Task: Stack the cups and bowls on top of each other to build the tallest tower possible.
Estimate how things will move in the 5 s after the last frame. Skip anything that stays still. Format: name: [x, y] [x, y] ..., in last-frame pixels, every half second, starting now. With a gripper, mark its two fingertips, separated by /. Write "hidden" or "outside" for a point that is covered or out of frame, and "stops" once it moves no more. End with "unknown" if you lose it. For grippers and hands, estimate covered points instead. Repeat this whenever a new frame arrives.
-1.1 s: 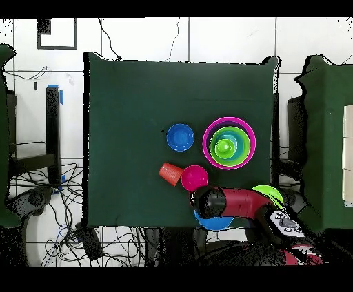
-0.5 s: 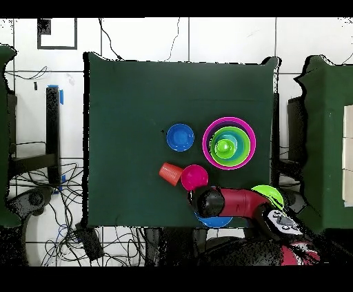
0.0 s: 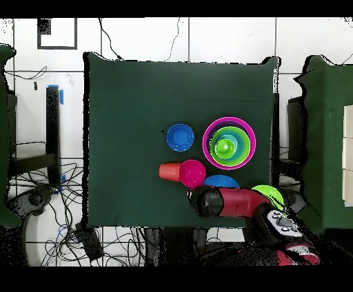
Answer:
large blue bowl: [221, 194] [220, 196] [220, 194] [218, 193] [215, 199] [209, 208] [197, 213] [187, 213] [175, 212] [170, 212] [164, 215]
gripper: [200, 192]/[201, 192] [203, 189]/[204, 189] [202, 189]/[202, 189] [199, 191]/[199, 191] [197, 198]/[197, 198] [190, 204]/[190, 204] [177, 205]/[177, 205] [169, 204]/[169, 204] [159, 202]/[159, 202] [151, 203]/[151, 203] [144, 201]/[153, 206]

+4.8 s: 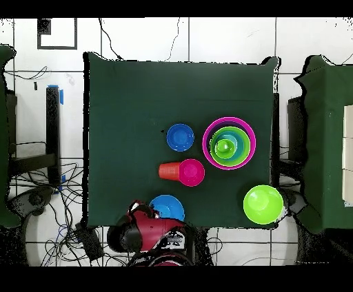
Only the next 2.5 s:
large blue bowl: [167, 213] [161, 218] [161, 224] [166, 230] [171, 232] [174, 232]
gripper: [149, 203]/[152, 205] [144, 202]/[153, 207] [147, 207]/[155, 212] [161, 212]/[170, 217] [165, 213]/[174, 219] [168, 214]/[168, 214]

